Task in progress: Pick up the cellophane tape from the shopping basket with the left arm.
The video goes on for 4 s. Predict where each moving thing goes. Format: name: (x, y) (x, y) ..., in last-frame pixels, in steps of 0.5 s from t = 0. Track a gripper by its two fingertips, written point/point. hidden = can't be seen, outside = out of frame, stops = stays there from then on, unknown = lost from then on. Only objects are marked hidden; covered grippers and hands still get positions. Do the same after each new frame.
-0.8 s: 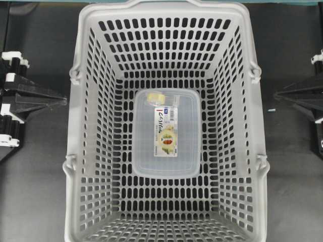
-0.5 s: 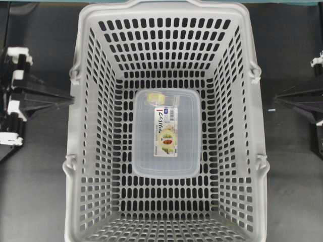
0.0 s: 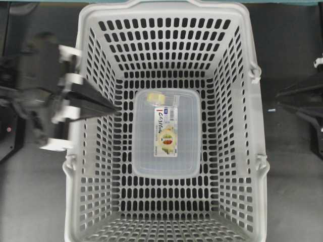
robot's left gripper: (122, 110)/(121, 113) (155, 110)/(152, 136) (175, 117)/(171, 153) (174, 123)/(171, 157) (171, 129)/(169, 149) (172, 114)/(169, 140) stops
robot's right gripper: (293, 104)/(291, 84) (296, 118)/(291, 72) (298, 119)/(292, 73) (299, 121)/(292, 75) (299, 121)/(293, 75) (301, 120)/(294, 75) stops

